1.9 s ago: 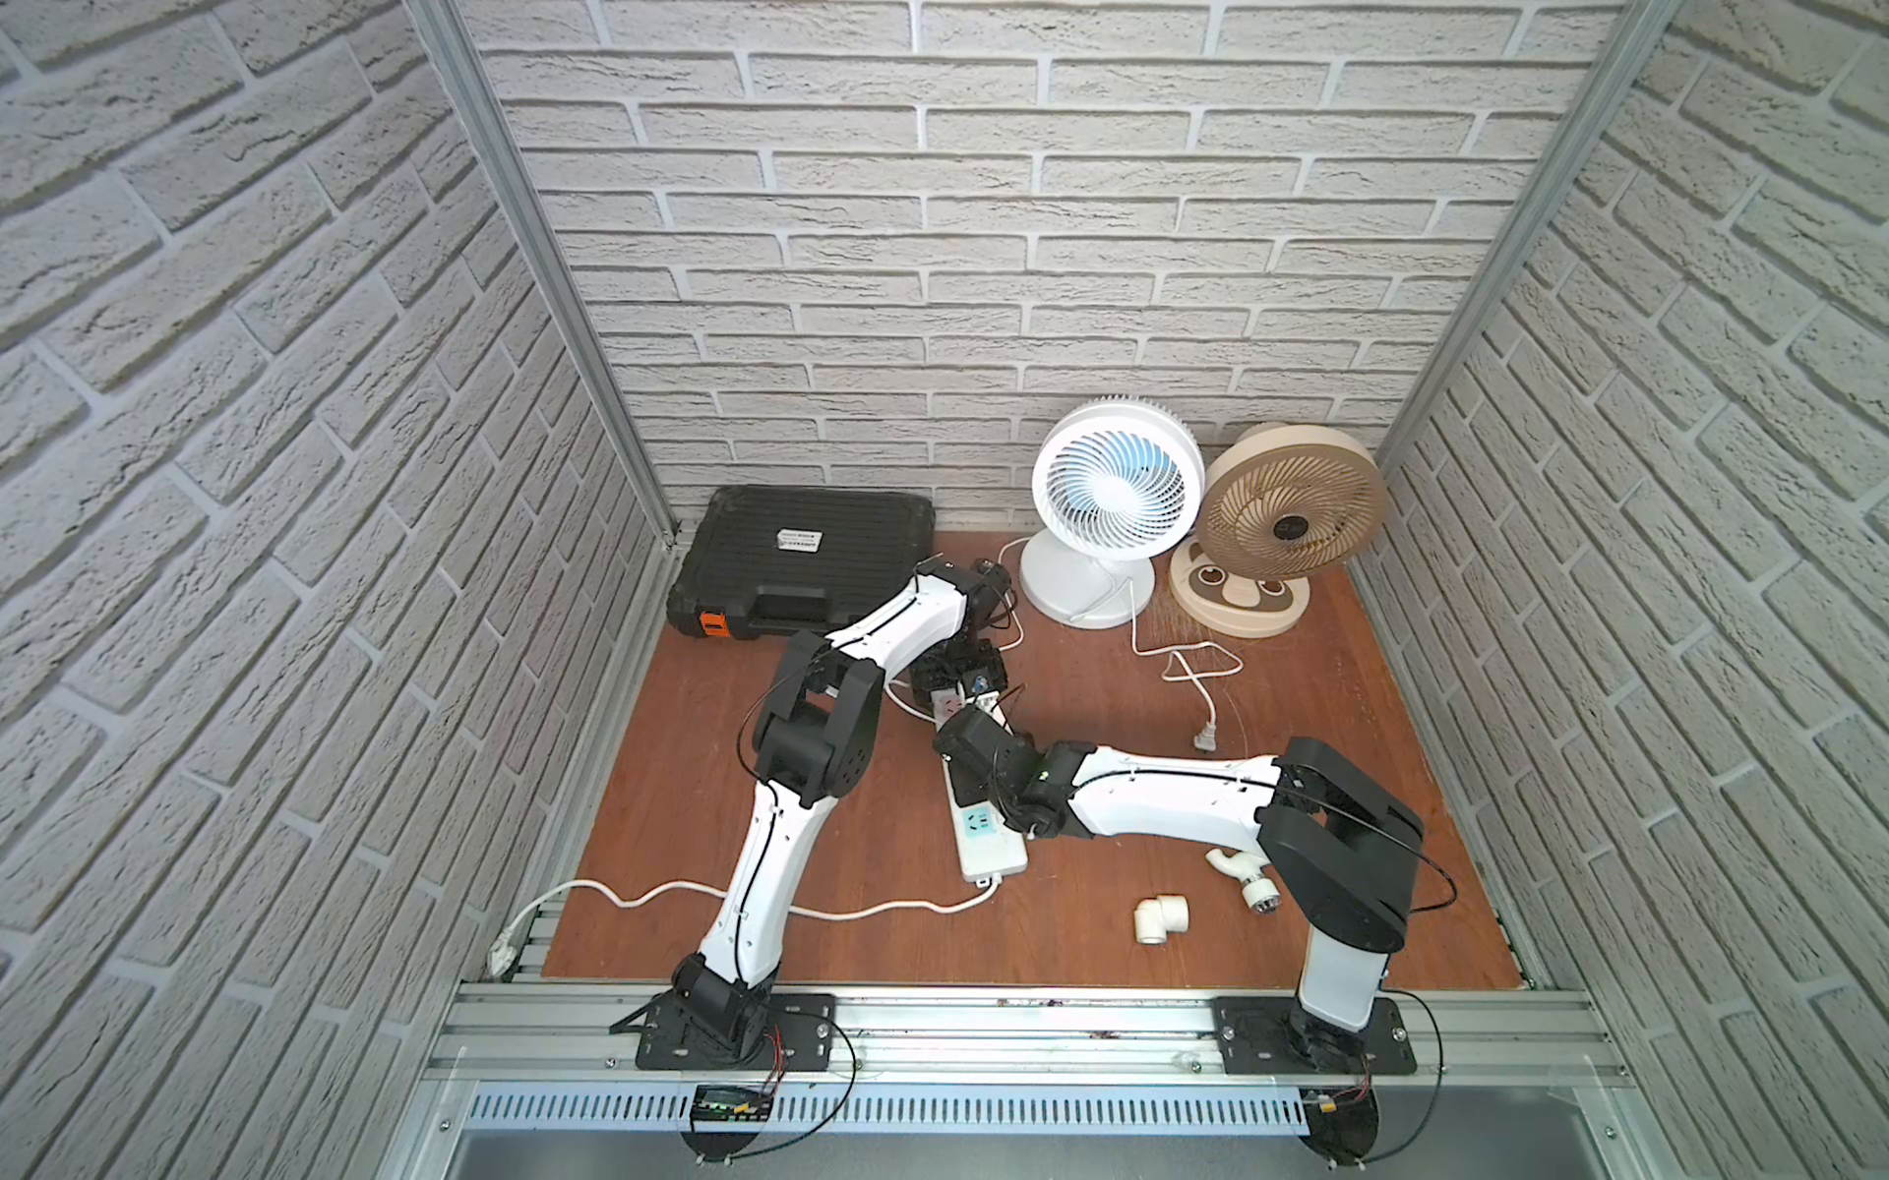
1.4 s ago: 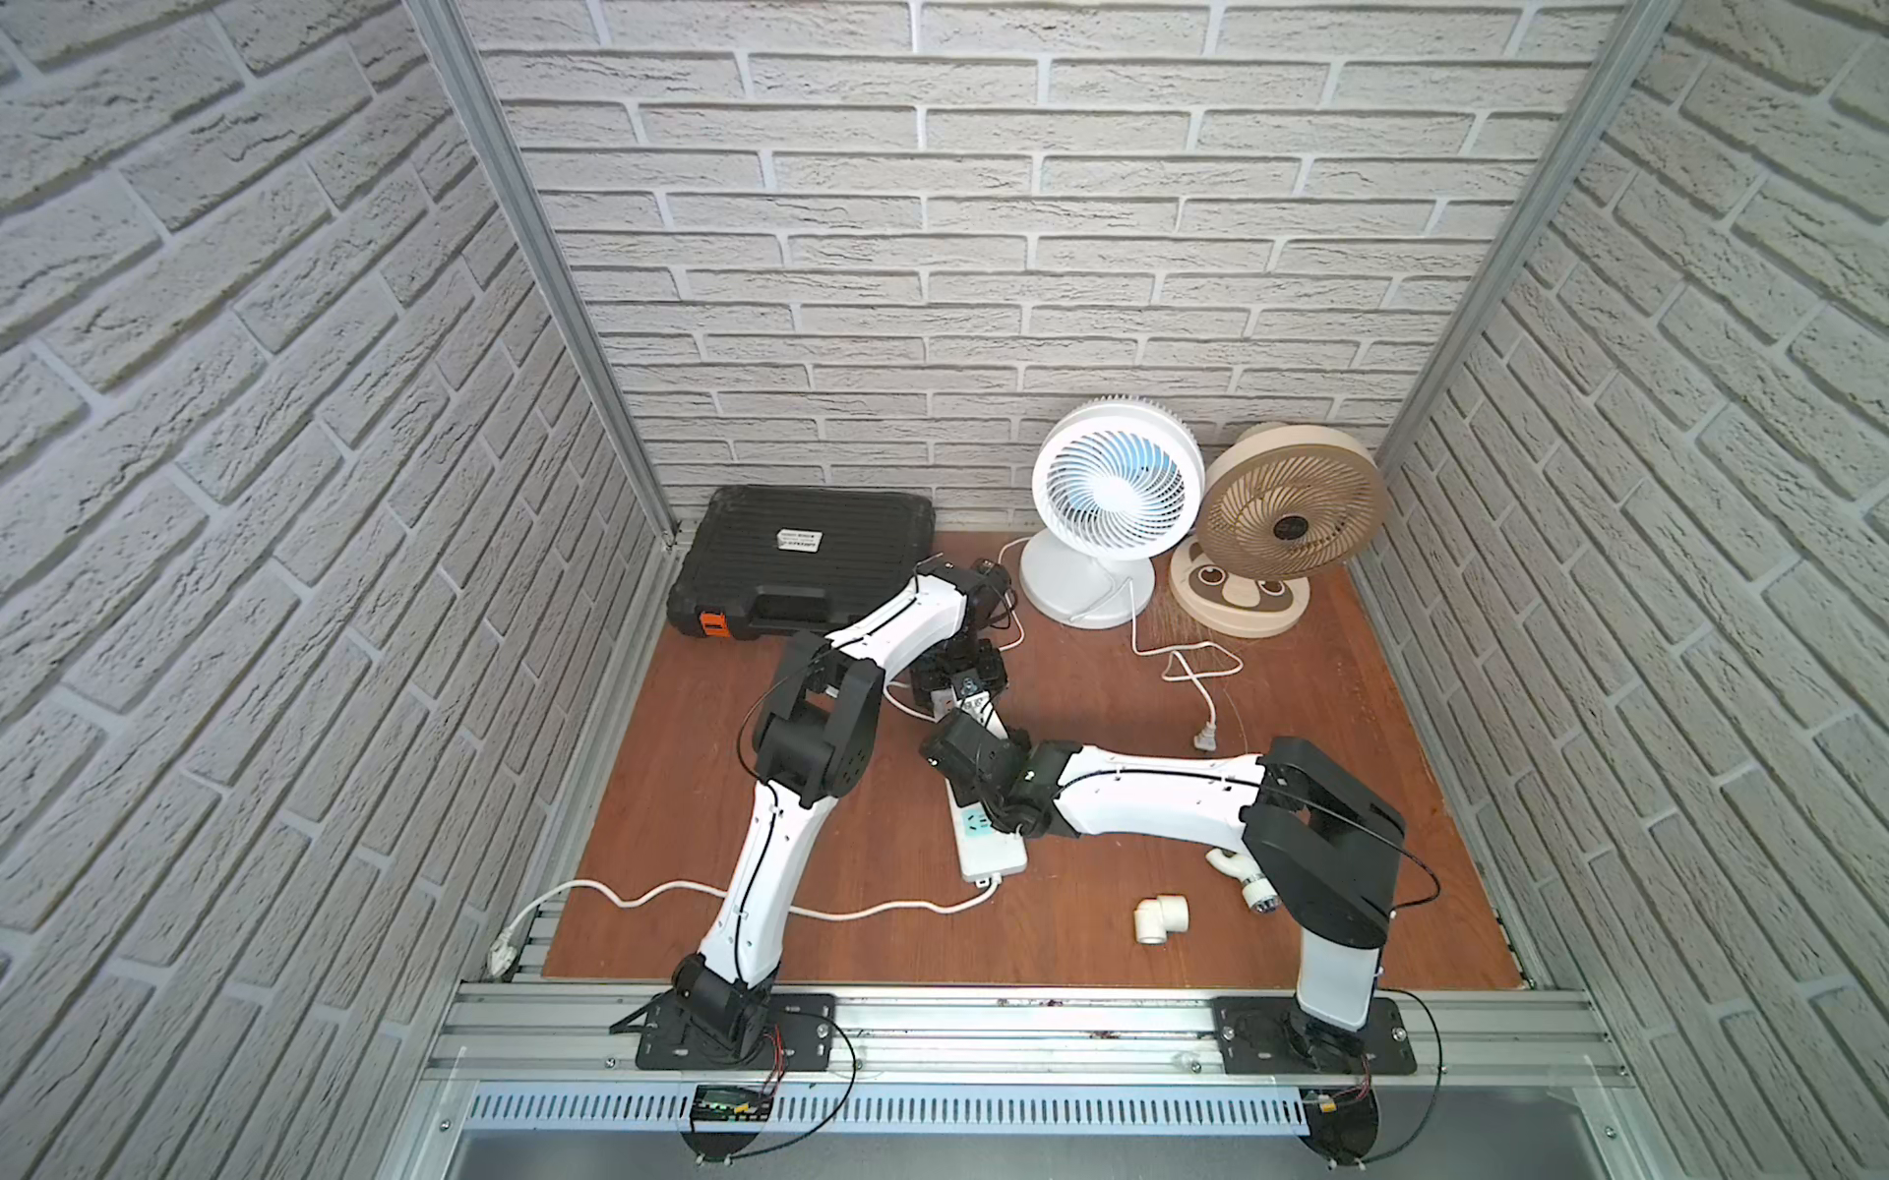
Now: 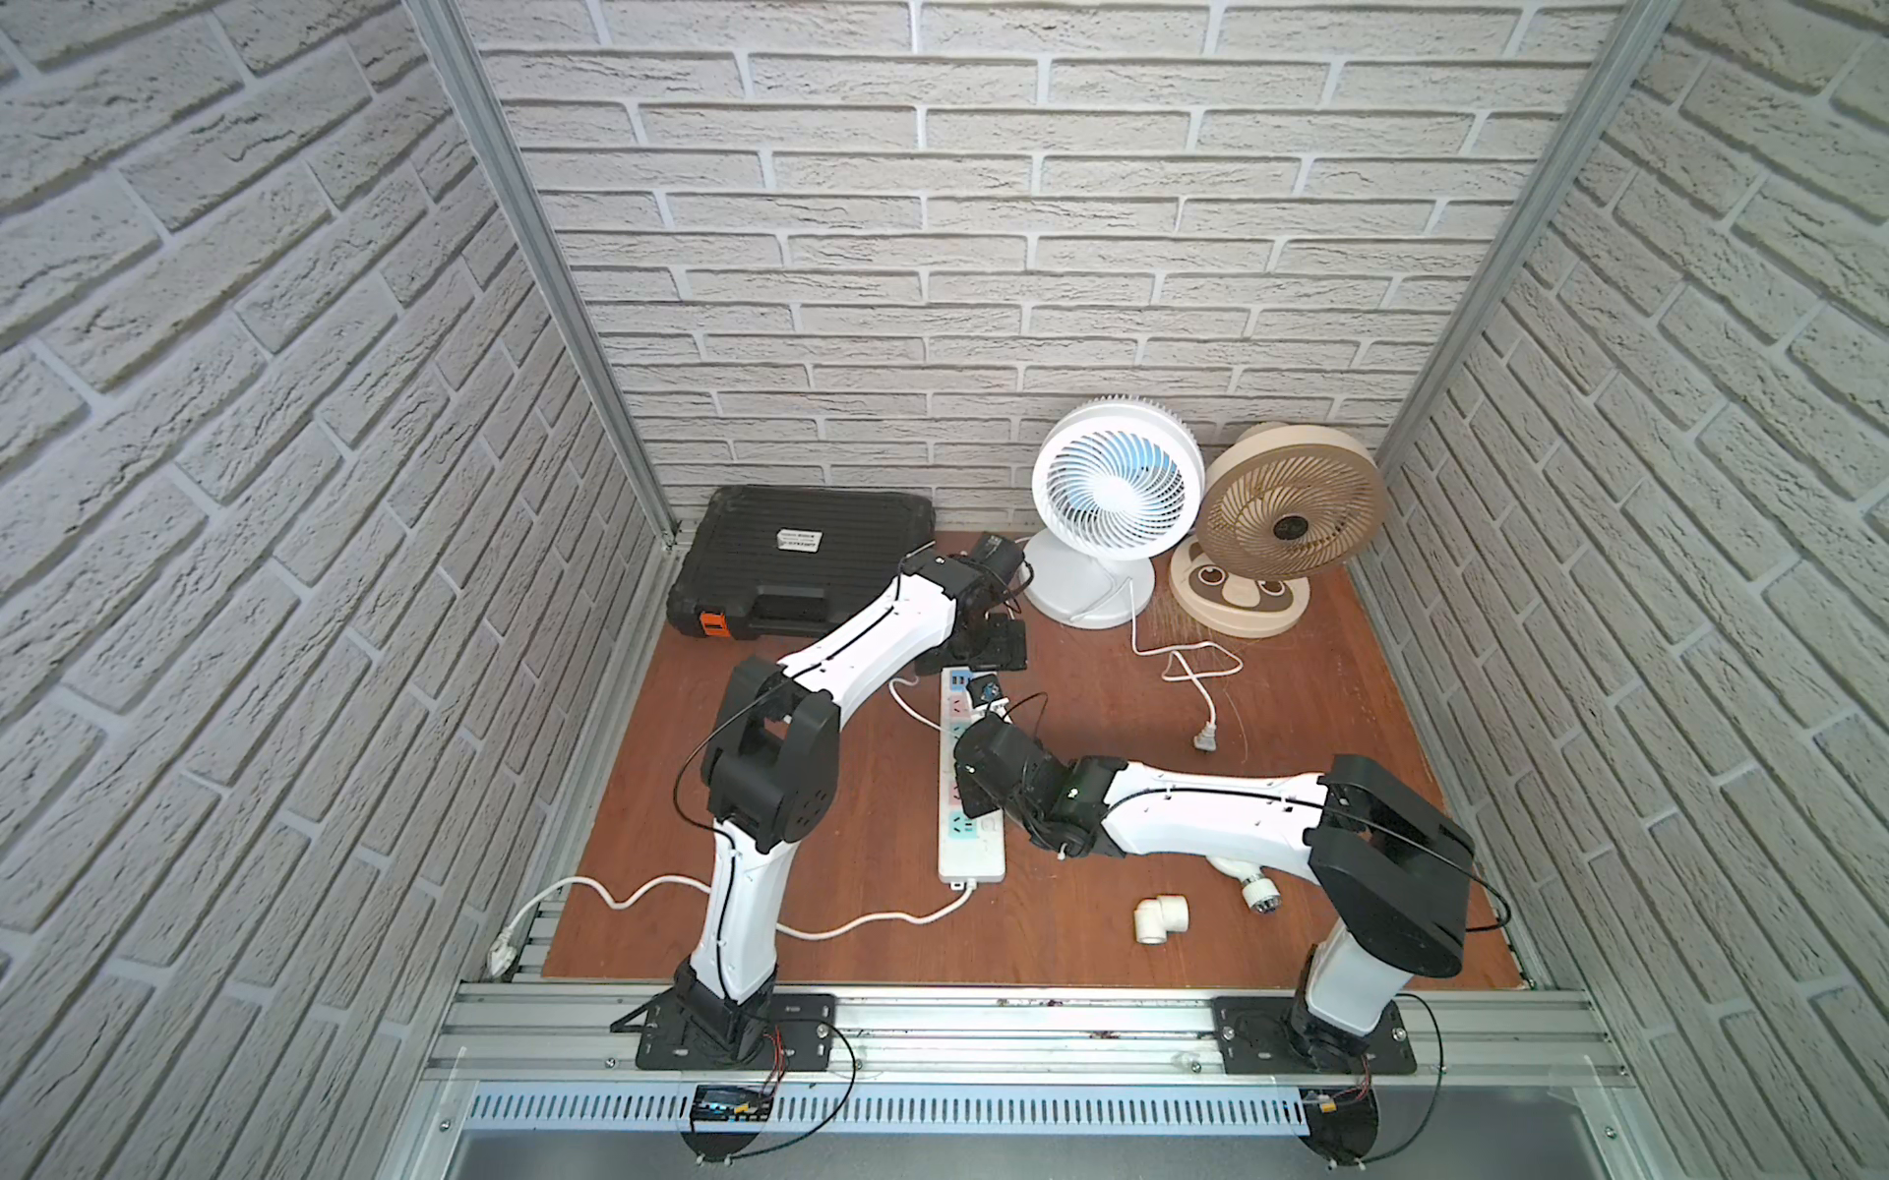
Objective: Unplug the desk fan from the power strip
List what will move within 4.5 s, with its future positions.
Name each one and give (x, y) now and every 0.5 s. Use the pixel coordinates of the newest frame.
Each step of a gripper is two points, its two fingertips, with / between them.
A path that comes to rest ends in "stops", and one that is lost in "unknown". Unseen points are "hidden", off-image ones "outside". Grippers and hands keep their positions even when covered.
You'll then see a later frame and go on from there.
left gripper: (941, 667)/(1015, 664) (917, 636)/(985, 636) (874, 656)/(939, 656) (831, 679)/(896, 678) (809, 695)/(874, 693) (793, 706)/(859, 703) (765, 715)/(840, 712) (740, 720)/(824, 717) (724, 720)/(816, 719) (708, 720)/(808, 720)
right gripper: (971, 808)/(968, 758) (971, 756)/(970, 716) (962, 680)/(962, 650) (957, 648)/(957, 618) (963, 642)/(963, 611) (985, 644)/(983, 606) (1067, 689)/(1104, 672) (1136, 716)/(1208, 717) (1174, 715)/(1259, 717) (1211, 714)/(1309, 717)

